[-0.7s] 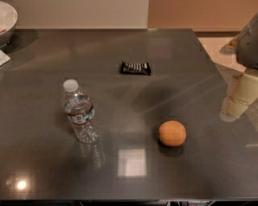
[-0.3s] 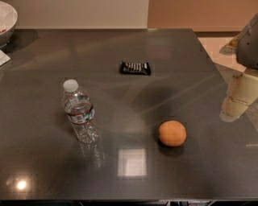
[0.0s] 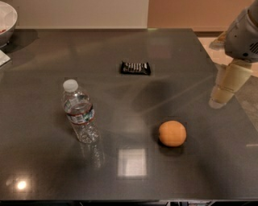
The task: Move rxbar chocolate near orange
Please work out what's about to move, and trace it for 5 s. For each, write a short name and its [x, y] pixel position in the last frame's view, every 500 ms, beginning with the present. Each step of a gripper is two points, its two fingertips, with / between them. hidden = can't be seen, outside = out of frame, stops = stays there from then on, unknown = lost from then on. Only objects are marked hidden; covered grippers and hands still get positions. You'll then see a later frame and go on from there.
robot gripper with beige fingers: [215, 105]/[212, 46] [195, 87]/[193, 39] [180, 80]/[180, 38] [167, 77]/[171, 40] [154, 74]/[161, 43] [148, 75]/[158, 45] [141, 76]/[156, 47] [139, 75]/[151, 52] [137, 75]/[146, 57] [136, 74]/[140, 63] [139, 72]/[141, 64]

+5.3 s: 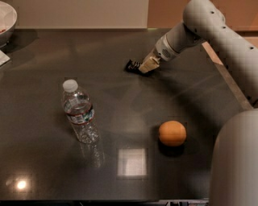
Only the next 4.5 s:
black chocolate RXBAR: [139, 68] [143, 71] [151, 75] [160, 81] [171, 89] [177, 97] [176, 105] [179, 110] [181, 114] [181, 114]
robot gripper with beige fingers: [141, 71]/[143, 64] [145, 73]/[146, 65] [152, 78]/[153, 69] [162, 85]/[162, 75] [173, 93]/[172, 82] [180, 102]/[178, 90] [179, 110]/[177, 98] [182, 114]/[179, 100] [184, 117]/[182, 101] [196, 131]/[187, 86]

